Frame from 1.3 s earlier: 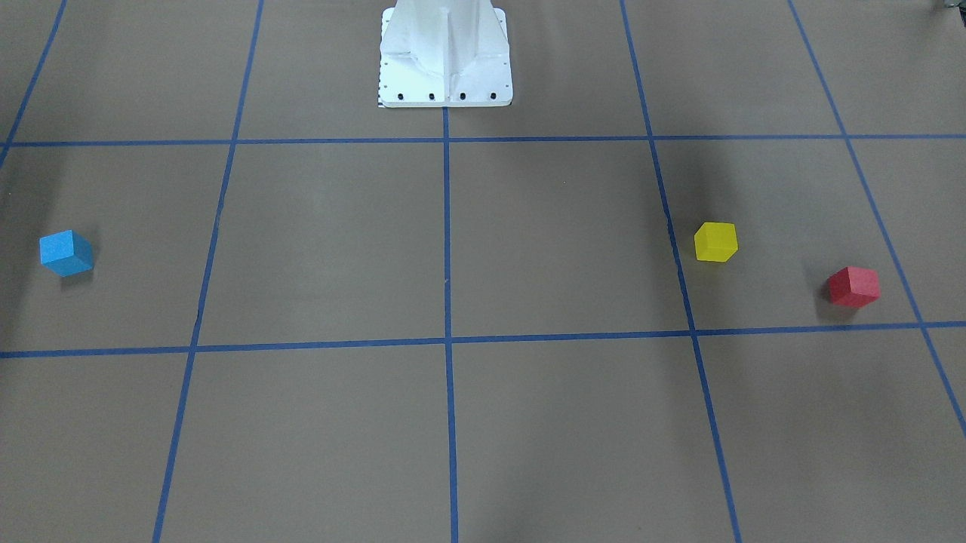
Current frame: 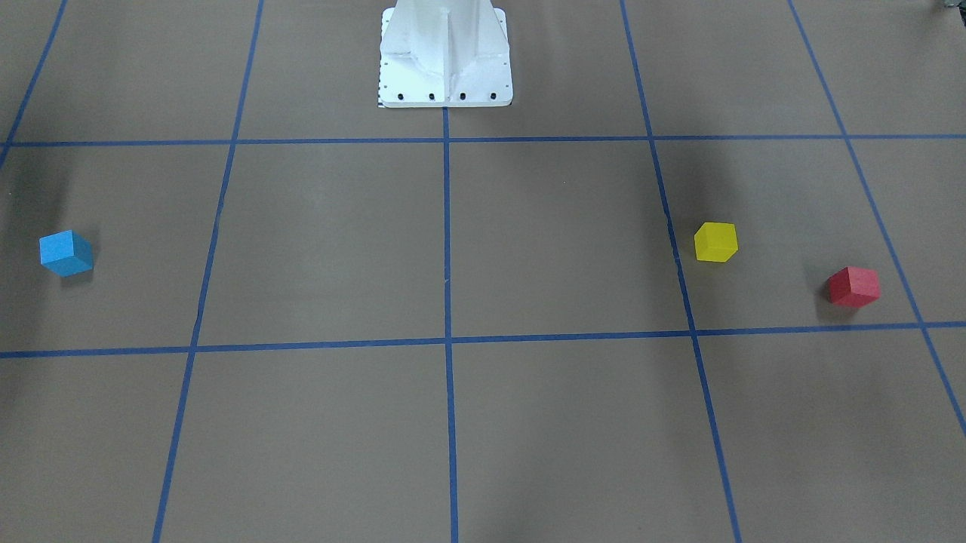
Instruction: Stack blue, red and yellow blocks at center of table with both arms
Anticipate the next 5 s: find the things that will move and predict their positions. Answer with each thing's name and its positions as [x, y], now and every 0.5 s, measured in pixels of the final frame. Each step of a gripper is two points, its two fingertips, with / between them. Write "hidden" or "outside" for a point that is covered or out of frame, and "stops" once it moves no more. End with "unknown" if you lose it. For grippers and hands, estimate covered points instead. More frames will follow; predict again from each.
blue block: [66, 253] [66, 253] [66, 253] [66, 253] [66, 253] [66, 253] [69, 255] [75, 260] [168, 265] [290, 270] [406, 274]
robot's right gripper: outside outside [1, 260]/outside [66, 250]/[6, 264] [89, 241]/[32, 255] [83, 236]/[26, 252] [93, 237]/[39, 253] [93, 247]/[63, 257] [124, 266]/[93, 279] [270, 274]/[237, 282] [426, 264]/[394, 268]

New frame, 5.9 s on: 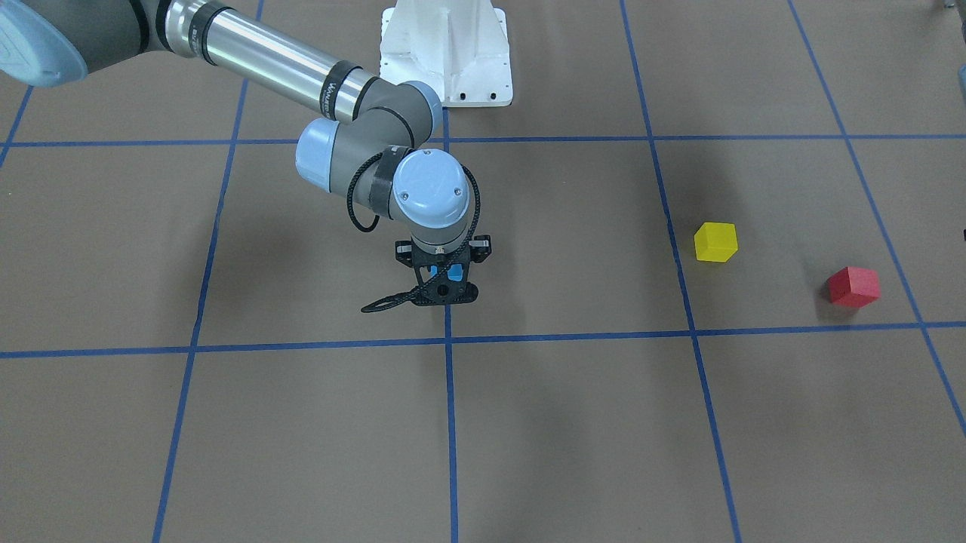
red block: [853, 287] [853, 287] [853, 287] [853, 287] [853, 287] [853, 287] [856, 288] [858, 289] [750, 272] [643, 254] [540, 237]
robot's left gripper: outside outside outside/[961, 252] [956, 284]/[898, 277] [909, 292]/[855, 287] [889, 293]/[837, 287] [888, 296]/[838, 290] [872, 298]/[842, 294] [848, 293]/[815, 291] [717, 248]/[680, 248] [550, 239]/[516, 242]
robot's right gripper: [463, 264]/[434, 267] [473, 265]/[436, 268] [476, 269]/[423, 273] [418, 305]/[358, 309] [344, 326]/[282, 334] [320, 334]/[257, 342] [306, 338]/[243, 346] [277, 347]/[212, 355] [186, 362]/[117, 374] [83, 353]/[11, 366] outside

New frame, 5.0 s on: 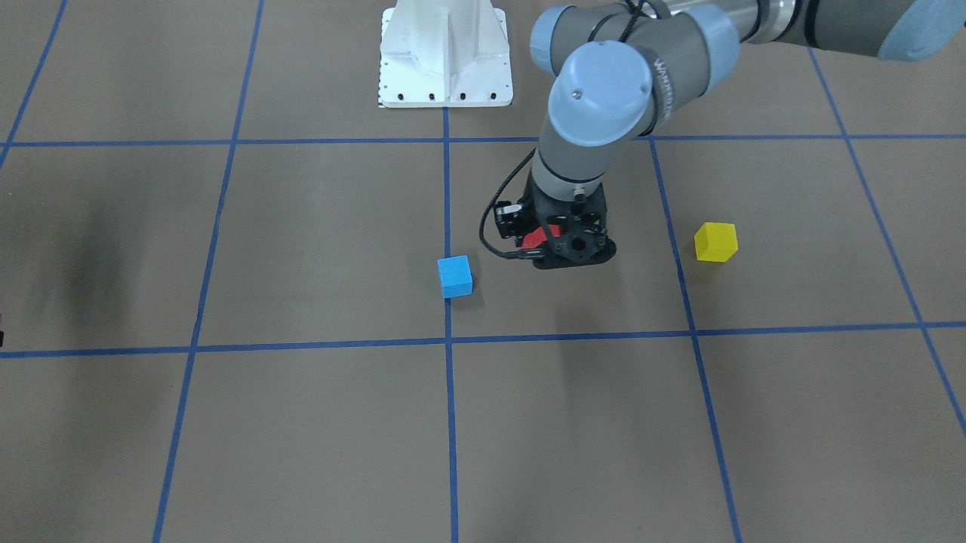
red block: [542, 237] [513, 243] [484, 250] [456, 256] stops
robot's left gripper: [557, 237]/[523, 240] [488, 251]/[456, 255] [475, 255]/[443, 259] [470, 261]/[439, 264] [470, 261]/[439, 264] [470, 262]/[439, 265] [470, 262]/[438, 265] [472, 264]/[440, 267] [472, 265]/[440, 268] [480, 263]/[425, 269] [500, 261]/[442, 265]
robot's right gripper: [2, 342]/outside outside stops

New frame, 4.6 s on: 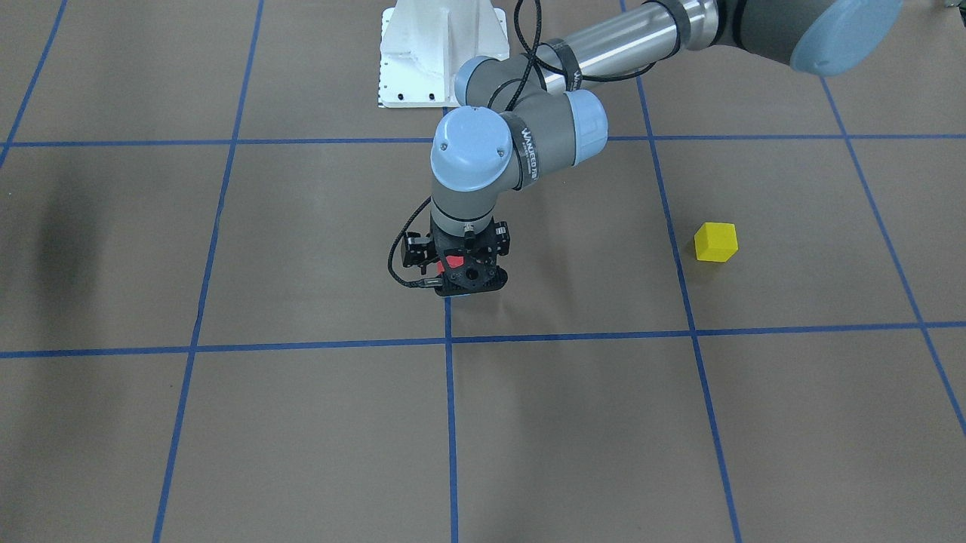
yellow block: [715, 241] [715, 241] [715, 241] [715, 241] [715, 241] [715, 241] [714, 241] [692, 235] [671, 228] [616, 226] [511, 230]
robot's left gripper: [480, 263]/[425, 269] [510, 257]/[451, 261] [651, 207]/[592, 203] [726, 215]/[671, 209] [742, 234]/[690, 230] [748, 243]/[696, 240] [747, 251]/[697, 248] [731, 254]/[699, 252] [709, 239]/[678, 238] [637, 238]/[601, 236] [526, 251]/[488, 250]

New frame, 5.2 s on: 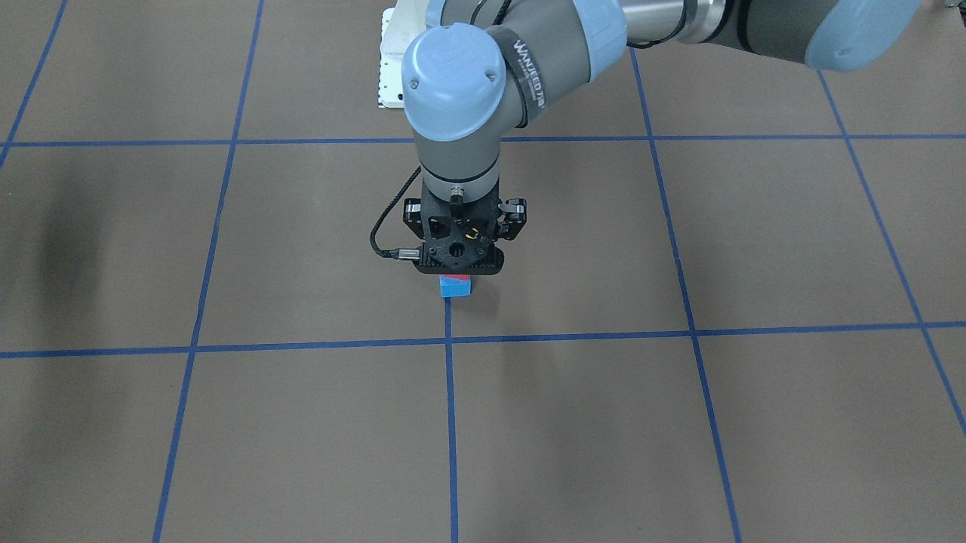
robot's left gripper: [486, 246]/[448, 245] [466, 253]/[430, 252] [471, 255]/[436, 254] [473, 255]/[438, 254] [471, 255]/[437, 254] [472, 257]/[438, 256] [481, 257]/[428, 255] [487, 249]/[426, 248] [634, 233]/[568, 224] [913, 240]/[844, 224] outside

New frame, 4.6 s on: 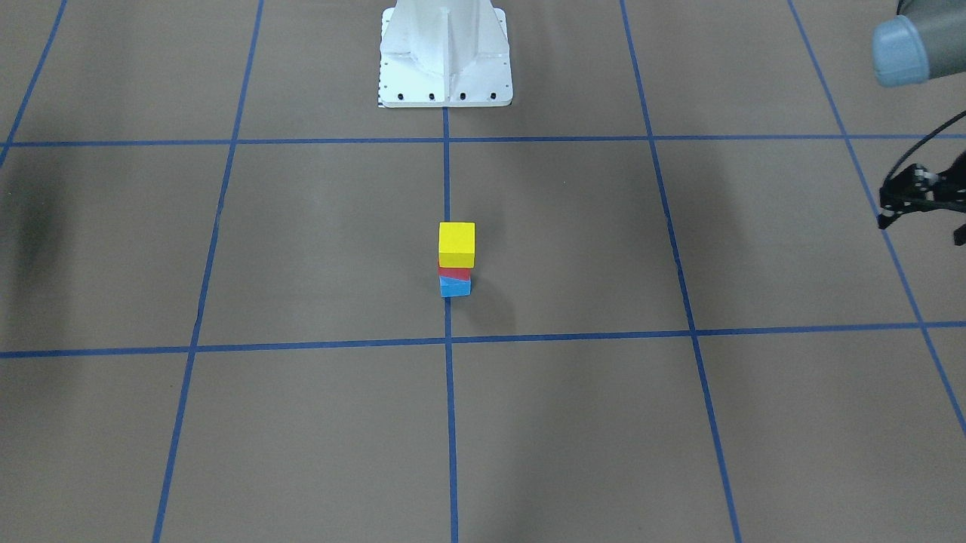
robot's left gripper: [946, 240]/[877, 225] outside outside outside outside outside outside outside outside outside outside

